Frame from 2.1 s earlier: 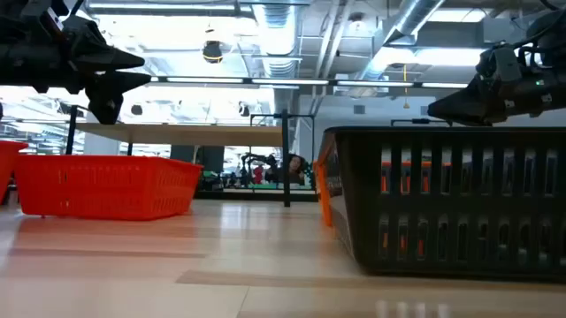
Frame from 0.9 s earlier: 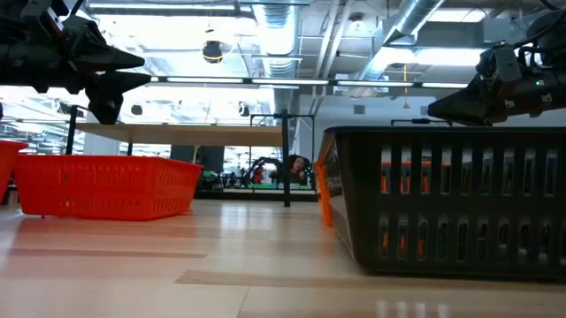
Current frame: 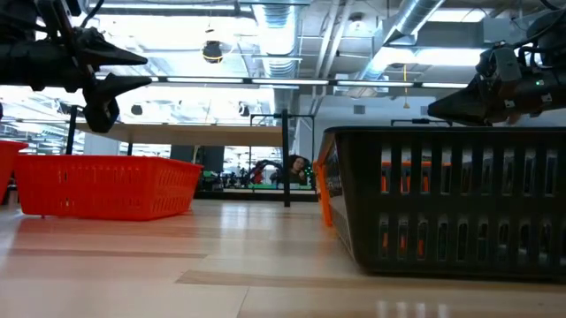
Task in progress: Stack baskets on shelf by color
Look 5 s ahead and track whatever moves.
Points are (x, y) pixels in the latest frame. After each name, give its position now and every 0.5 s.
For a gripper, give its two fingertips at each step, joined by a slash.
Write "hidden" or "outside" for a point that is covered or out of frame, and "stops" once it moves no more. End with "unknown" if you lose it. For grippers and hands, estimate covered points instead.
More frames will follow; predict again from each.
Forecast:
robot's left gripper: (150, 82)/(147, 66) (155, 54)/(152, 36) (154, 13)/outside outside outside outside outside outside (241, 41)/(246, 12) (275, 93)/(291, 67) (307, 141)/(330, 122)
robot's right gripper: (432, 108)/(432, 113) (432, 108)/(432, 113) (432, 108)/(432, 113) (435, 54)/(433, 64) (451, 0)/(446, 12) (432, 31)/(438, 50) (505, 90)/(501, 98) (540, 116)/(534, 120) (539, 113)/(536, 120) (534, 112)/(536, 118) (528, 109)/(529, 115)

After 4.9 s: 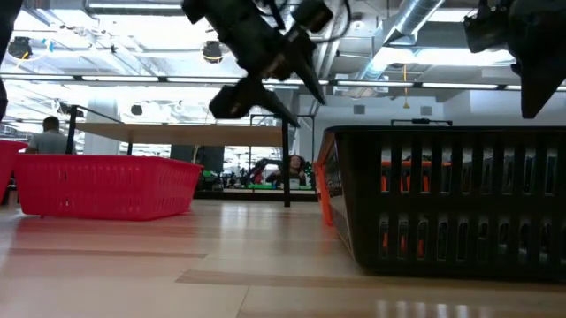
orange plastic basket: (380, 194) (380, 194) (377, 193) (385, 137) (394, 81) (301, 16) (272, 59) (256, 93) (257, 109) stops
robot's left gripper: (301, 129)/(324, 109) (301, 171)/(326, 156) (298, 195)/(324, 182) (314, 186)/(315, 186) (362, 108)/(362, 108) (276, 33)/(276, 33) (241, 60)/(241, 60) (233, 93)/(233, 93) (242, 109)/(242, 109) (242, 109)/(243, 109) (238, 109)/(249, 109)
robot's right gripper: (527, 110)/(528, 116) (531, 104)/(531, 111) (529, 103)/(529, 110) (527, 103)/(527, 110) (523, 103)/(523, 110) (521, 103)/(522, 110) (511, 103)/(513, 110) stops

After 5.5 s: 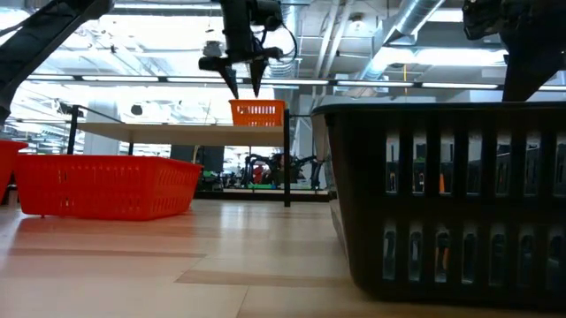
orange plastic basket: (482, 193) (482, 193) (468, 193) (444, 193) (417, 193) (377, 193) (361, 193) (361, 193) (361, 193) (352, 189) (343, 188)
red plastic basket: (108, 186) (108, 186) (108, 186) (108, 186) (108, 186) (108, 186) (108, 186) (108, 186) (108, 186) (107, 186) (89, 185)
robot's left gripper: (239, 97)/(256, 94) (266, 35)/(283, 21) (333, 20)/outside (329, 53)/(352, 29) (329, 49)/(352, 24) (308, 45)/(330, 22) (294, 66)/(322, 48) (294, 122)/(327, 106) (272, 171)/(307, 158) (270, 209)/(307, 197) (301, 190)/(302, 189)
robot's right gripper: (506, 103)/(509, 110) (504, 104)/(513, 111) (551, 146)/outside (548, 166)/outside (460, 176)/(475, 182) (427, 110)/(439, 122) (495, 134)/(507, 137) (519, 153)/(532, 154) stops

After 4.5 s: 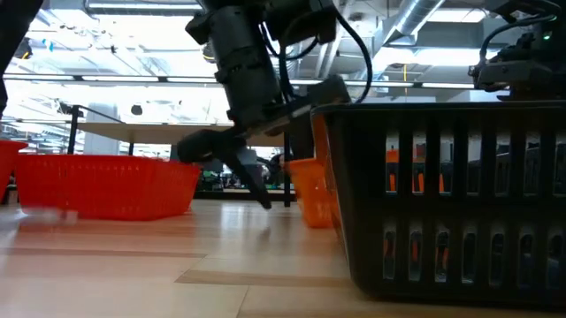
orange plastic basket: (352, 189) (343, 188) (376, 88) (300, 22) (267, 56) (261, 88) (263, 89) (262, 92) (260, 99) (258, 105) (257, 109)
red plastic basket: (107, 186) (89, 185) stops
robot's left gripper: (270, 209)/(307, 197) (301, 190)/(302, 189) (330, 109)/(330, 109) (273, 22)/(273, 22) (244, 61)/(244, 61) (245, 88)/(245, 88) (244, 89)/(244, 89) (243, 97)/(243, 97) (240, 98)/(242, 98) (237, 99)/(247, 97) (243, 88)/(258, 80)
robot's right gripper: (520, 152)/(531, 153) (520, 152)/(530, 153) (516, 152)/(527, 153) (514, 151)/(524, 152) (513, 151)/(524, 152) (507, 153)/(518, 153) (507, 153)/(518, 153) (507, 153)/(518, 153) (507, 153)/(518, 153) (507, 153)/(518, 153) (531, 155)/(542, 154)

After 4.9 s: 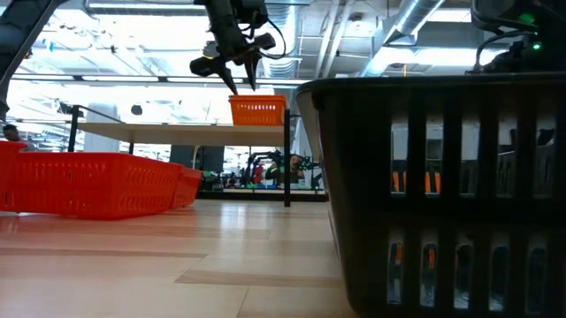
orange plastic basket: (433, 191) (429, 191) (378, 192) (363, 192) (363, 192) (363, 192) (359, 192) (349, 192) (339, 192) (324, 192) (303, 191)
robot's left gripper: (239, 95)/(253, 89) (264, 29)/(277, 15) (260, 7)/outside outside (270, 12)/outside (293, 66)/(312, 51) (276, 86)/(296, 74) (274, 80)/(294, 65) (273, 78)/(294, 64) (270, 79)/(290, 65) (248, 81)/(260, 67)
robot's right gripper: (520, 155)/(531, 154) (528, 176)/(538, 175) (385, 174)/(392, 180) (393, 126)/(397, 134) (480, 134)/(479, 141) (454, 149)/(450, 155) (347, 150)/(349, 156) (399, 119)/(400, 126) (486, 160)/(483, 163) (388, 182)/(390, 186) (394, 133)/(397, 139)

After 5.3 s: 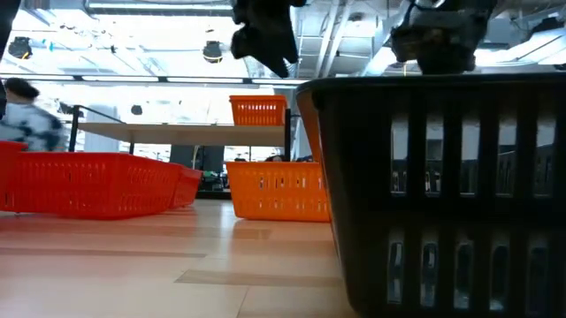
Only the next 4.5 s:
orange plastic basket: (290, 191) (290, 191) (290, 191) (300, 191) (309, 191) (322, 113) (335, 34) (298, 47) (260, 60) (253, 88)
robot's left gripper: (286, 77)/(294, 65) (298, 133)/(300, 126) (288, 181)/(289, 180) (283, 186)/(283, 186) (288, 185)/(288, 185) (285, 147)/(286, 146) (296, 44)/(297, 43) (271, 19)/(272, 19) (238, 58)/(240, 57) (245, 75)/(248, 75)
robot's right gripper: (420, 111)/(423, 117) (431, 102)/(435, 108) (436, 105)/(440, 110) (442, 105)/(445, 110) (455, 102)/(458, 108) (487, 106)/(489, 110) (502, 99)/(505, 103) (497, 101)/(501, 104) (488, 103)/(493, 107) (487, 103)/(493, 106)

